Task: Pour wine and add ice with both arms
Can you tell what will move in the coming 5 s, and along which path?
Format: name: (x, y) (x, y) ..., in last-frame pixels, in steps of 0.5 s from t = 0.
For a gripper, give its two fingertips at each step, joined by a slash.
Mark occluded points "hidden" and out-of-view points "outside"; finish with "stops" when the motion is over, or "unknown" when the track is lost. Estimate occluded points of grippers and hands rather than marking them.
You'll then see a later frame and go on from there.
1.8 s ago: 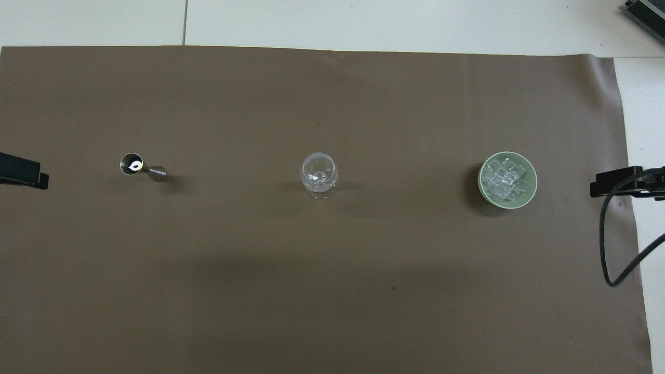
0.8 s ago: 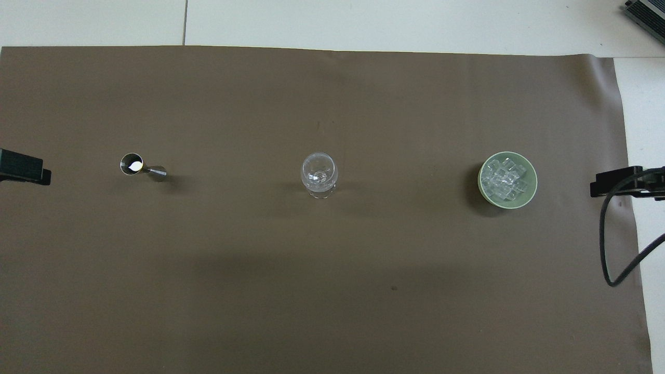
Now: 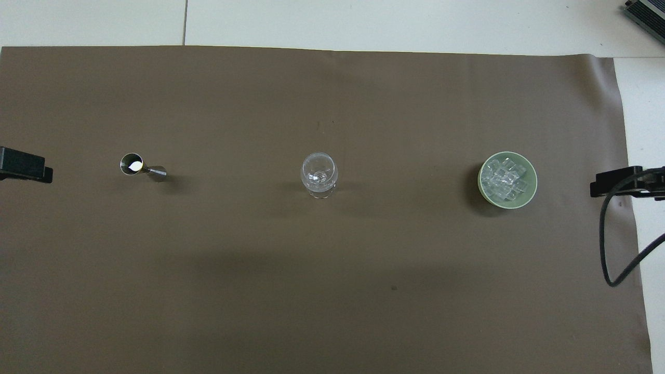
robot's left gripper: (46, 175)/outside (45, 171)/outside (38, 167)/outside (14, 151)/outside (32, 110)/(8, 156) (41, 94)/(38, 145) (56, 99)/(60, 145) (79, 112)/(87, 152) (93, 138)/(99, 175) (123, 151)/(130, 186) (128, 151)/(138, 185)

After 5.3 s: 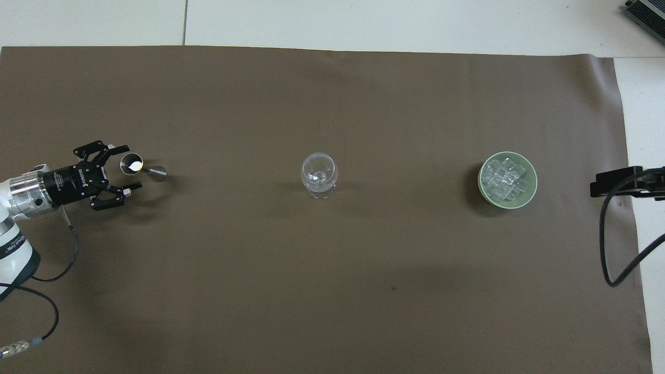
steel jigger: (142, 167) (142, 167) (142, 167) (142, 167) (142, 167) (141, 167) (139, 166) (133, 156) (130, 142) (144, 128) (178, 114)
robot's left gripper: (128, 148)/(140, 182) (136, 152)/(148, 183) (140, 151)/(151, 178) (148, 153)/(158, 178) (150, 156)/(157, 174) (150, 159)/(155, 171) (148, 160)/(151, 167) (142, 150)/(146, 158) (140, 136)/(144, 145) (154, 124)/(157, 133) (192, 108)/(195, 118)

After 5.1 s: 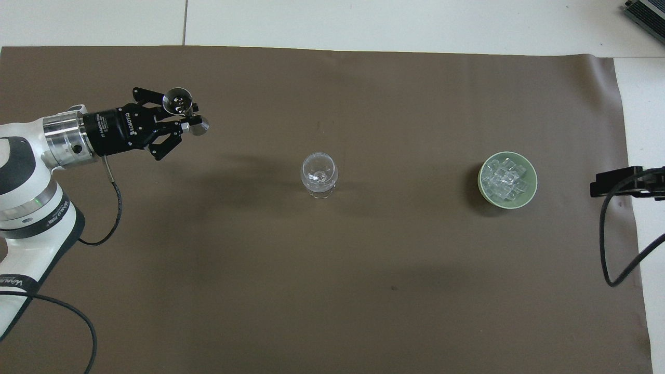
steel jigger: (185, 111) (218, 109) (250, 114) (278, 124) (289, 137) (291, 144) (294, 150) (292, 150) (291, 152) (287, 144) (288, 144)
robot's left gripper: (197, 106)/(200, 116) (231, 104)/(234, 114) (258, 106)/(262, 116) (281, 120)/(284, 131) (289, 130)/(290, 140) (295, 134)/(295, 144) (294, 138)/(294, 148) (291, 138)/(291, 148) (289, 138)/(288, 147) (285, 128)/(284, 137) (286, 129)/(284, 138)
robot's right gripper: (655, 193)/(596, 190) (655, 193)/(596, 190) (655, 193)/(596, 190) (655, 193)/(596, 190) (655, 193)/(596, 190) (655, 193)/(596, 190) (659, 192)/(599, 188) (652, 183)/(595, 178) (663, 178)/(604, 171) (654, 177)/(595, 171) (653, 181)/(595, 175)

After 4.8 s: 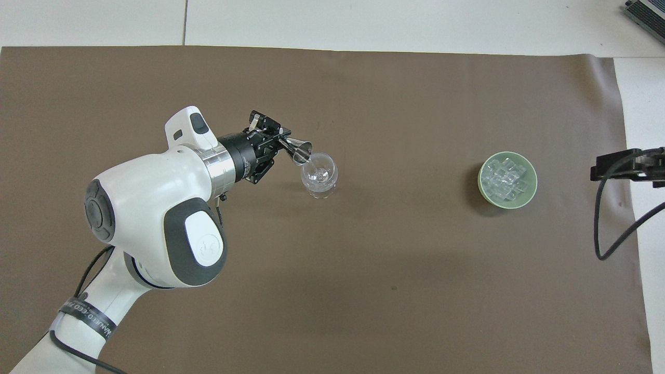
steel jigger: (288, 144) (288, 144) (290, 140) (292, 143) (292, 142) (292, 140) (292, 139) (292, 139) (298, 141) (299, 140) (289, 129)
robot's left gripper: (286, 129)/(285, 138) (286, 129)/(284, 138) (288, 126)/(286, 134) (294, 131)/(291, 139) (295, 130)/(291, 138) (295, 129)/(290, 136) (297, 129)/(291, 136) (298, 129)/(292, 135) (303, 131)/(296, 137) (305, 131)/(298, 136) (297, 119)/(291, 125)
robot's right gripper: (654, 180)/(595, 174) (652, 182)/(594, 176) (651, 184)/(593, 178) (647, 187)/(590, 180) (646, 187)/(589, 180) (646, 184)/(589, 178) (642, 191)/(585, 185) stops

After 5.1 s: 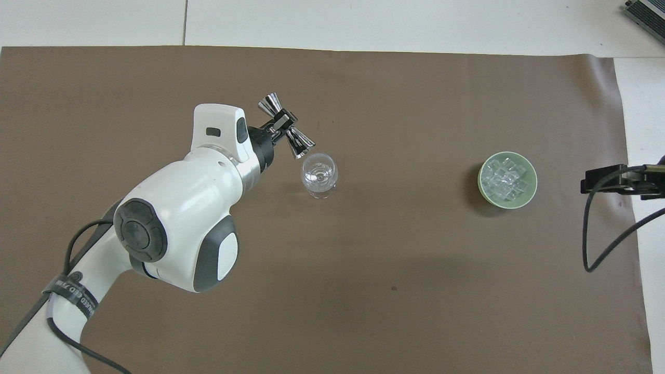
steel jigger: (287, 127) (272, 122) (260, 126) (215, 125) (173, 131) (142, 143) (119, 148) (109, 155) (112, 162) (119, 167) (123, 170)
robot's left gripper: (292, 115)/(286, 122) (276, 109)/(272, 117) (261, 113)/(261, 123) (218, 112)/(219, 123) (178, 122)/(180, 133) (152, 137)/(154, 147) (131, 140)/(133, 150) (121, 150)/(125, 158) (122, 157)/(126, 164) (129, 161)/(133, 168) (133, 164)/(136, 171)
robot's right gripper: (641, 193)/(585, 187) (641, 193)/(585, 187) (641, 193)/(585, 187) (640, 193)/(584, 187) (640, 193)/(584, 187) (629, 199)/(574, 194) (620, 203)/(566, 198) (616, 193)/(562, 189) (586, 178)/(535, 176) (570, 169)/(522, 168) (546, 162)/(503, 161)

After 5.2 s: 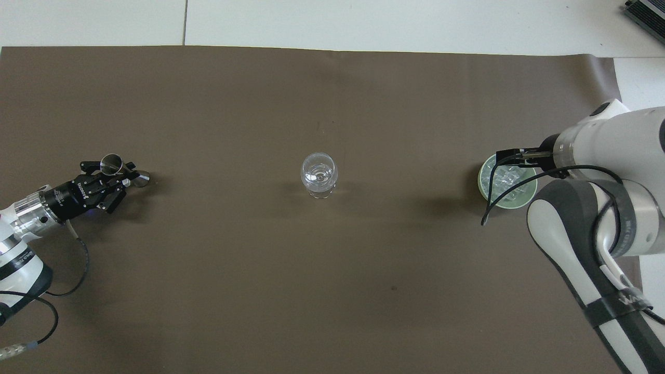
robot's left gripper: (133, 164)/(136, 171) (122, 156)/(137, 183) (116, 158)/(132, 188) (106, 171)/(118, 205) (90, 176)/(96, 215) (75, 180)/(74, 221) (69, 179)/(55, 221) (79, 155)/(51, 192) (68, 138)/(25, 164) (17, 147)/outside (9, 160)/outside
robot's right gripper: (542, 160)/(499, 160) (528, 159)/(488, 159) (524, 171)/(486, 172) (521, 178)/(491, 180) (520, 180)/(497, 181) (512, 180)/(501, 181) (513, 181)/(503, 182) (523, 172)/(513, 172) (506, 159)/(494, 158) (460, 153)/(448, 150) (403, 144)/(393, 139)

